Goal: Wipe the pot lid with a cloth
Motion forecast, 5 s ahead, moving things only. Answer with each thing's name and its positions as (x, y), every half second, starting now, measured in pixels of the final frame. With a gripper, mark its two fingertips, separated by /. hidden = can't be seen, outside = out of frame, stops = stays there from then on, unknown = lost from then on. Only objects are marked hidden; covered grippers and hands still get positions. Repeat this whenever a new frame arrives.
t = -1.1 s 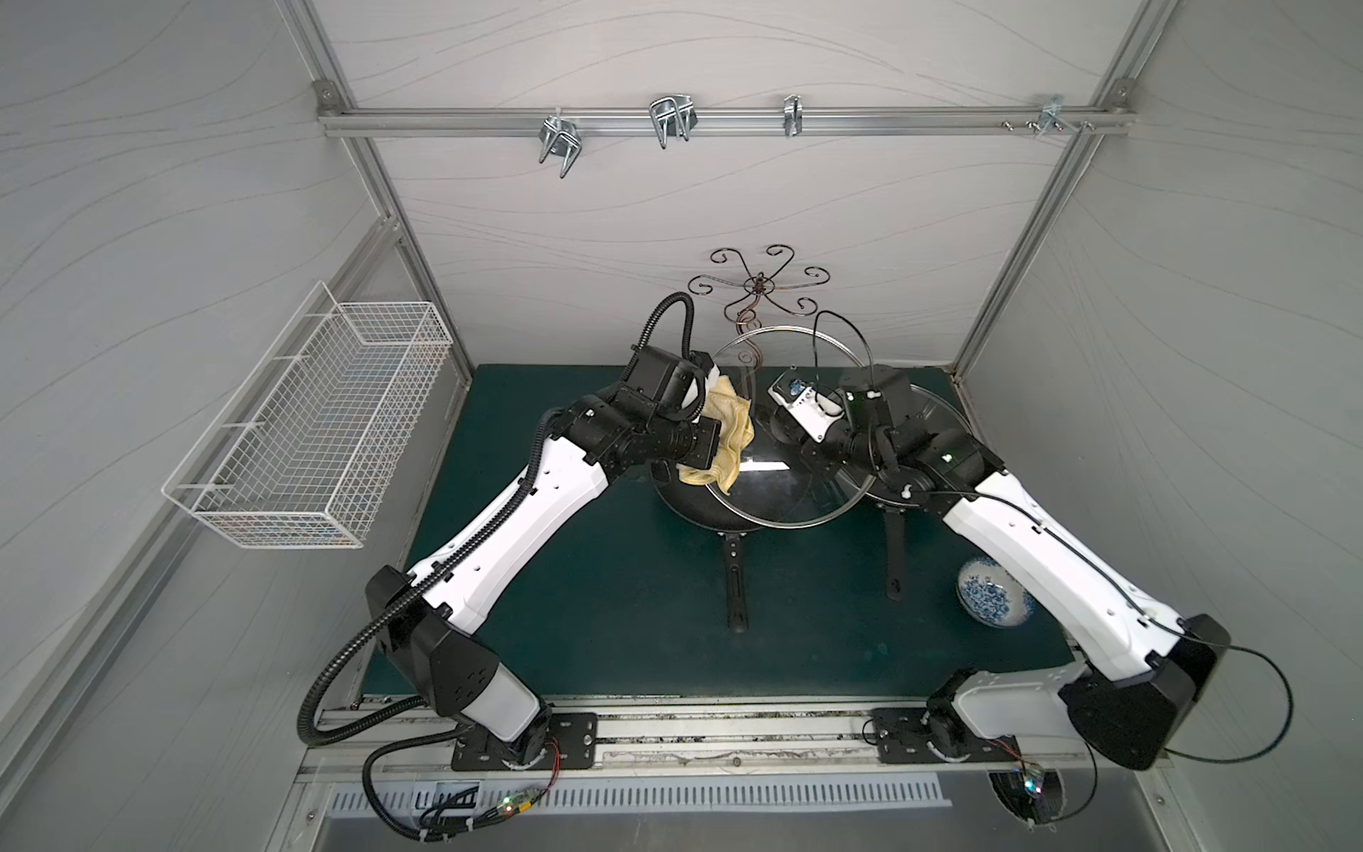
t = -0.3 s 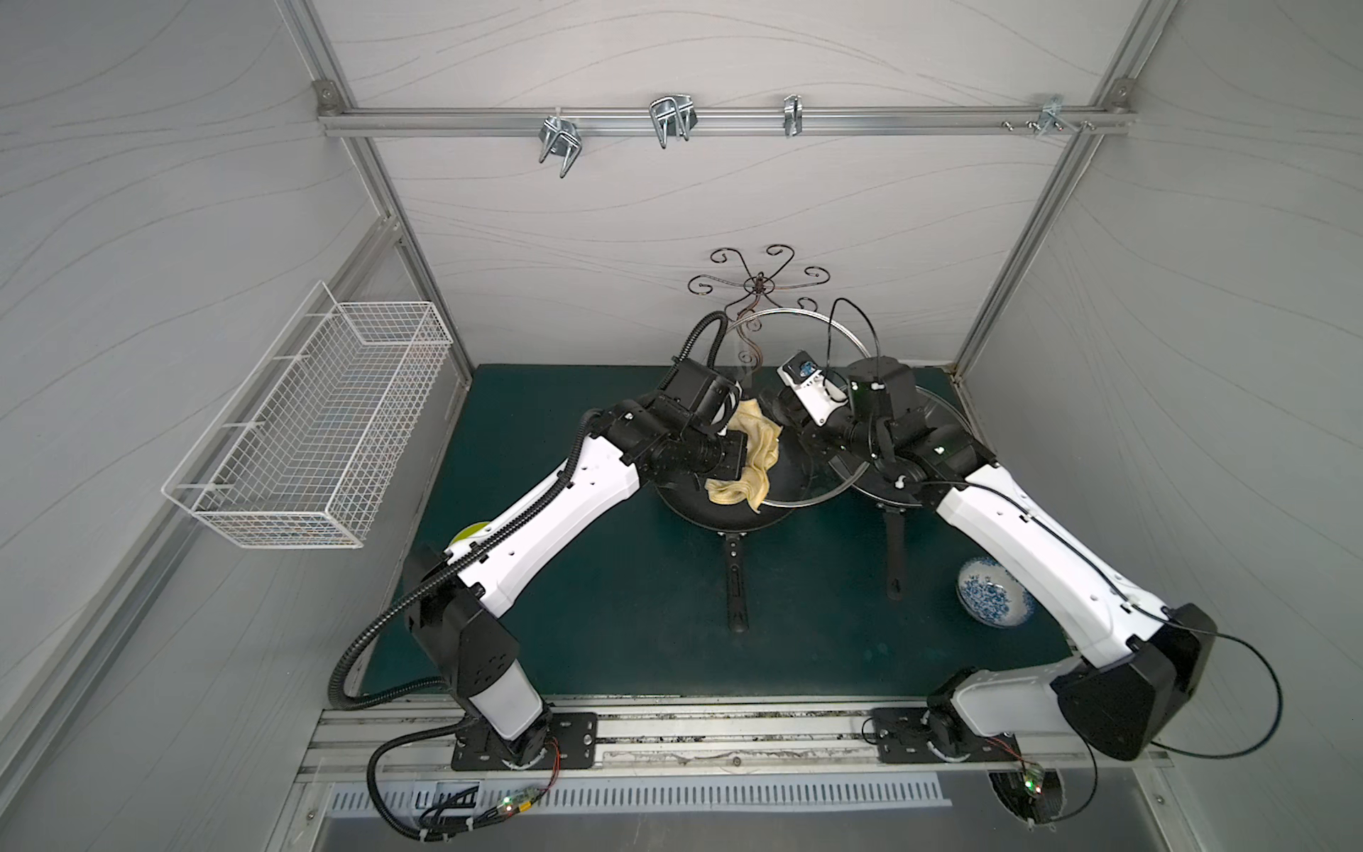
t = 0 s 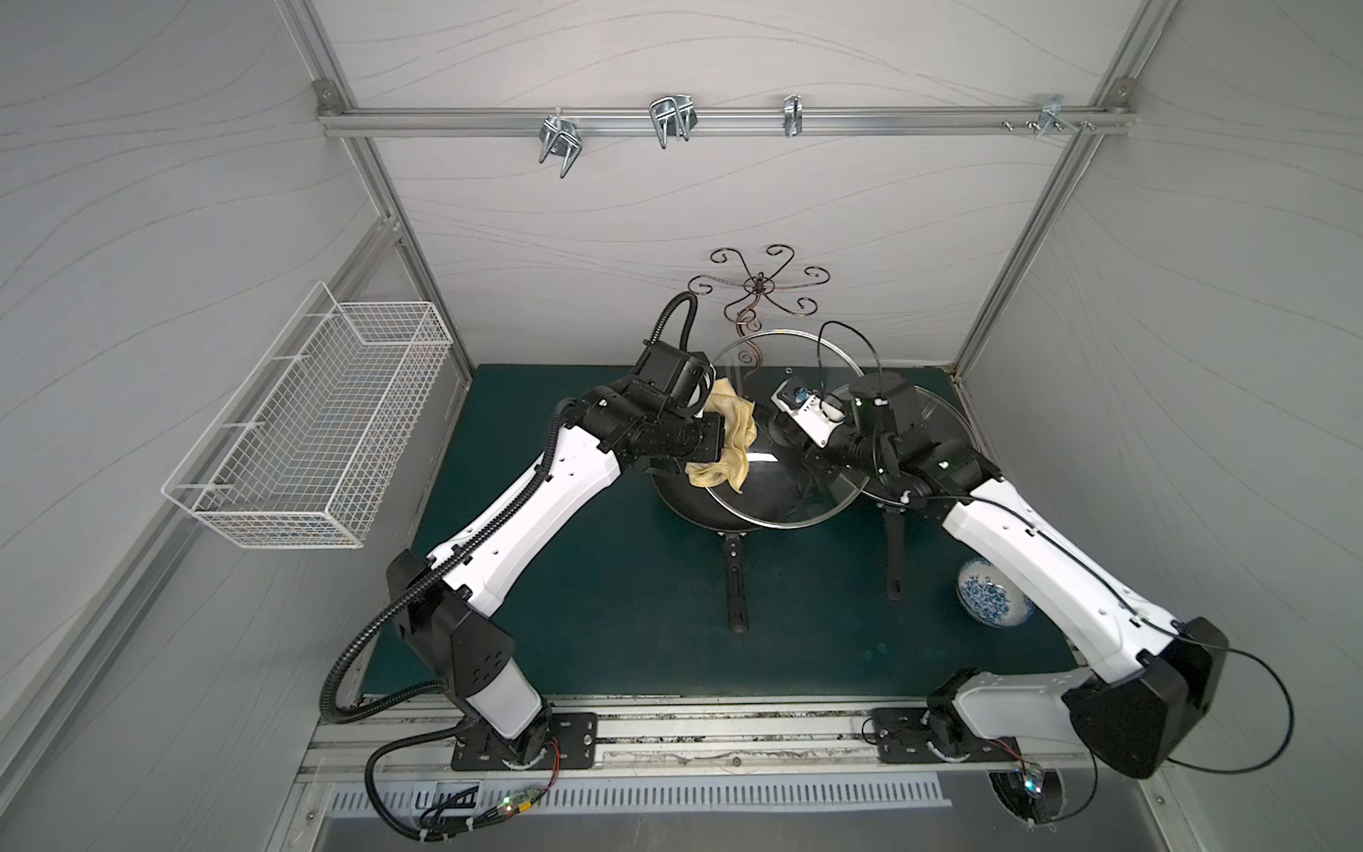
glass pot lid: (782, 428) (751, 472) (734, 498) (750, 486) (791, 463) (799, 445) (790, 442) (789, 446) (766, 455) (740, 448) (731, 457)
yellow cloth: (722, 435) (731, 404) (755, 409) (733, 403) (667, 413) (606, 461) (600, 521) (611, 556) stops
robot's left gripper: (716, 442)/(719, 442) (716, 405)/(719, 406) (757, 427)/(760, 427) (731, 410)/(733, 410) (654, 412)/(657, 413) (593, 471)/(595, 470) (594, 527)/(596, 525) (577, 556)/(613, 523) (543, 519)/(595, 495) (563, 497)/(618, 515) (613, 506)/(654, 542)
robot's right gripper: (785, 436)/(797, 421) (764, 476)/(769, 456) (746, 504)/(747, 483) (757, 492)/(761, 472) (809, 464)/(821, 450) (807, 443)/(822, 433) (800, 441)/(814, 432) (799, 443)/(813, 434) (774, 449)/(788, 440) (739, 442)/(752, 433) (729, 446)/(742, 439)

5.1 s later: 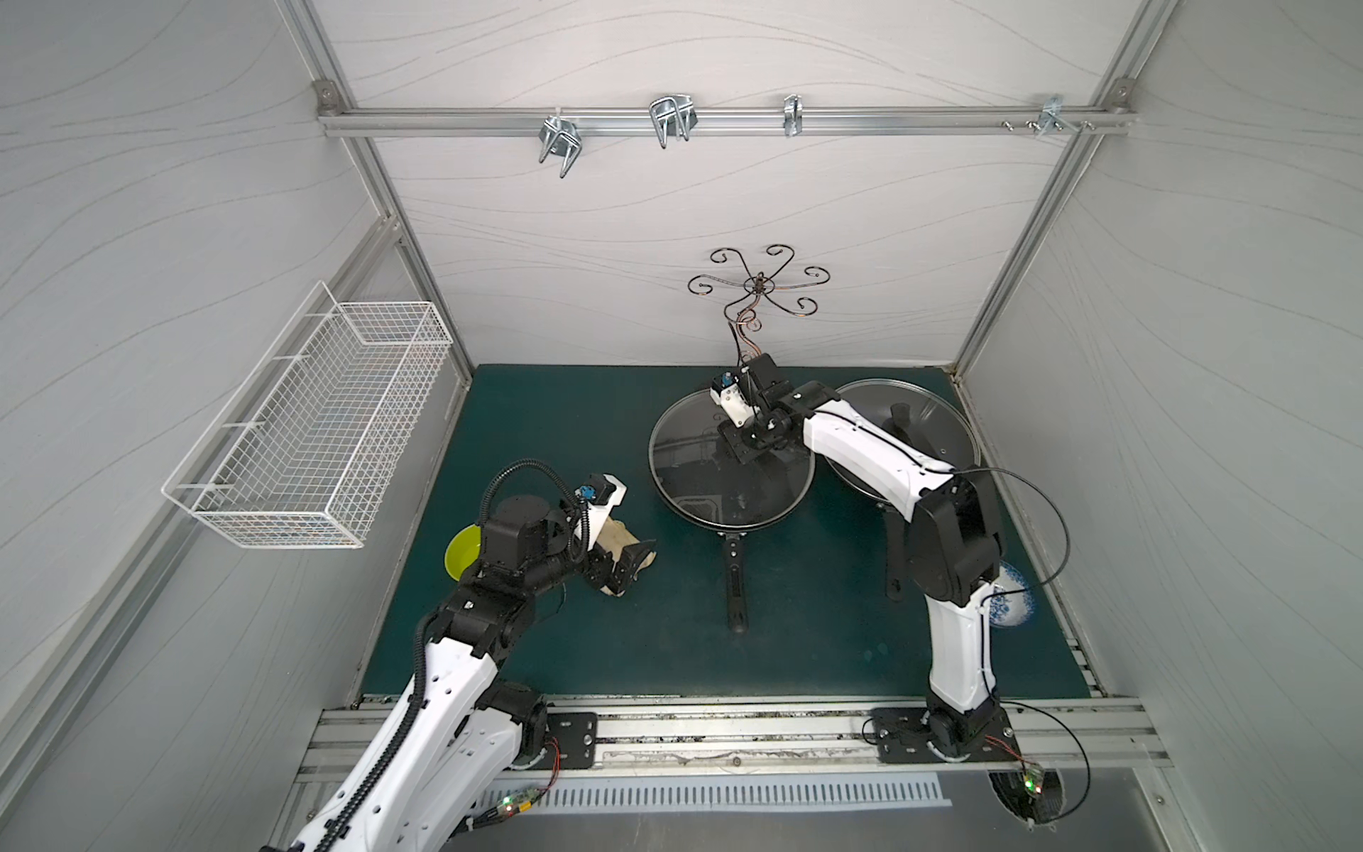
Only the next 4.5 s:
robot's left gripper: (614, 505)/(654, 543) (615, 506)/(654, 544) (617, 501)/(657, 538) (616, 500)/(656, 535) (589, 497)/(637, 516) (538, 491)/(591, 492) (533, 513)/(584, 508) (538, 497)/(588, 495) stops
robot's right gripper: (729, 448)/(741, 440) (727, 454)/(740, 446) (728, 456)/(740, 448) (725, 456)/(738, 449) (751, 445)/(789, 433) (861, 425)/(916, 420) (918, 475)/(975, 485) (905, 495)/(957, 507) (905, 484)/(956, 498) (905, 481)/(956, 494)

